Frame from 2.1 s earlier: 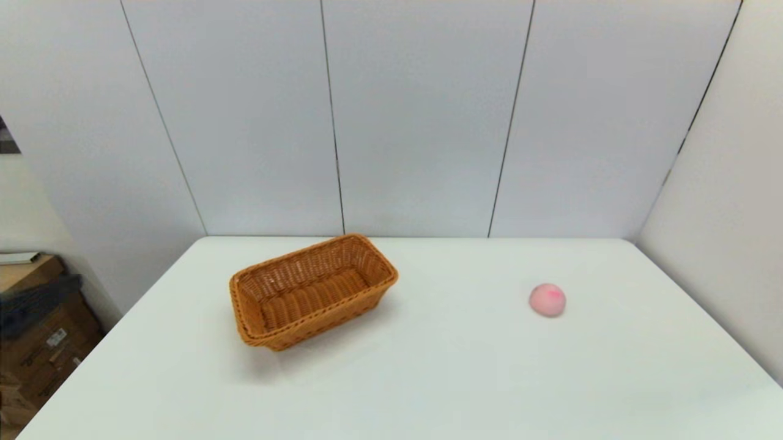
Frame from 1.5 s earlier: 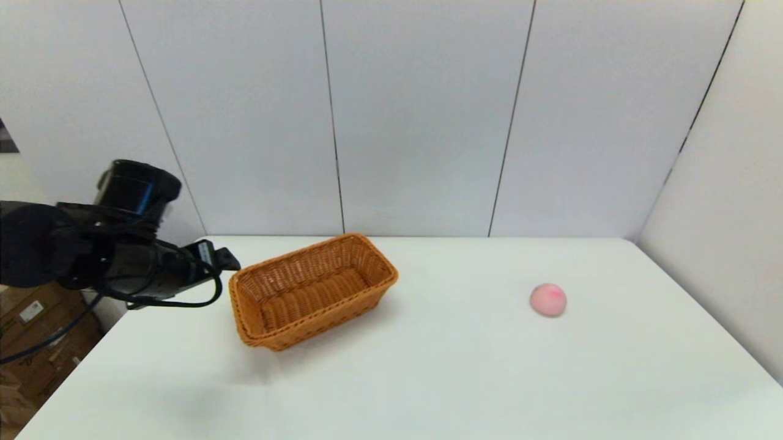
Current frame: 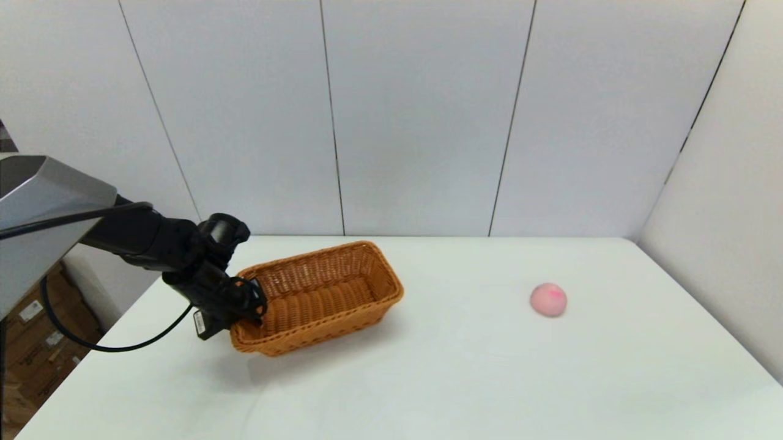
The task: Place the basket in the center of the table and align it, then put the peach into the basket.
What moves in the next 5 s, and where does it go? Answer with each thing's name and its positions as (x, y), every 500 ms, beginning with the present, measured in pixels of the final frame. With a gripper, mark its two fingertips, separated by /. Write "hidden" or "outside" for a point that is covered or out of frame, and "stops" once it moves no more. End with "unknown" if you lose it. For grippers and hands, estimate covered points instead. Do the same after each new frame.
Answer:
brown wicker basket: (318, 299) (326, 289) (341, 290) (368, 308) (394, 326) (402, 332) (394, 332) stops
left gripper: (261, 324)/(246, 326) (268, 314)/(255, 318) (282, 312)/(270, 316) (304, 323)/(292, 325) (327, 333)/(315, 334) (337, 329)/(309, 337) (291, 301)/(249, 316) (238, 273)/(185, 291) (183, 265)/(160, 276) outside outside

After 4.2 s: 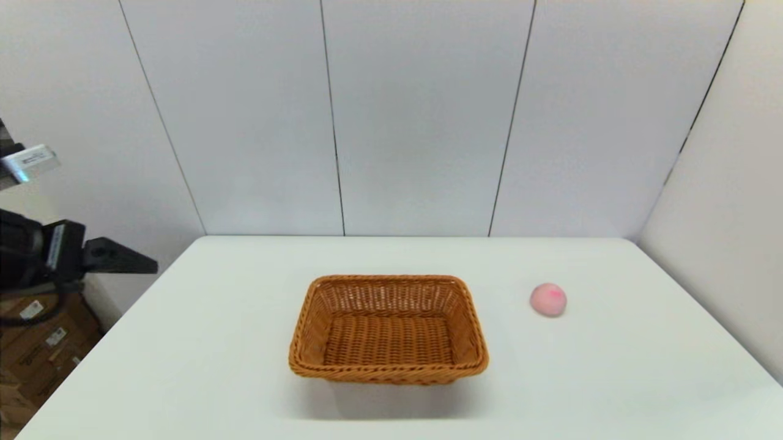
right gripper: outside outside outside outside outside (746, 330)/(749, 336) (685, 310)/(698, 317) (608, 285)/(635, 292) (540, 266)/(579, 273) (536, 279)/(572, 285) (531, 292)/(565, 297)

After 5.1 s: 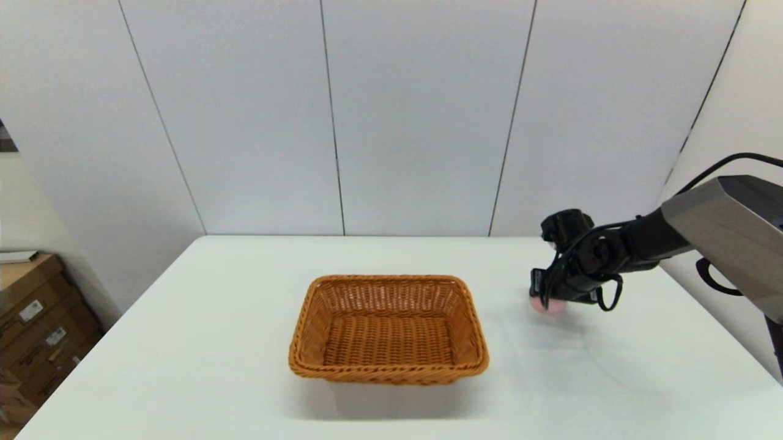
pink peach: (548, 299) (534, 288) (520, 277) (492, 275) (438, 293) (411, 319) (409, 335) stops
right gripper: (530, 296)/(563, 301) (516, 282)/(551, 288) (503, 268)/(540, 275) (475, 267)/(513, 274) (418, 292)/(455, 296) (390, 306)/(433, 307) (426, 283)/(473, 287) (506, 243)/(552, 254) (607, 236)/(658, 254) (671, 237)/(728, 253) (722, 273)/(779, 284)

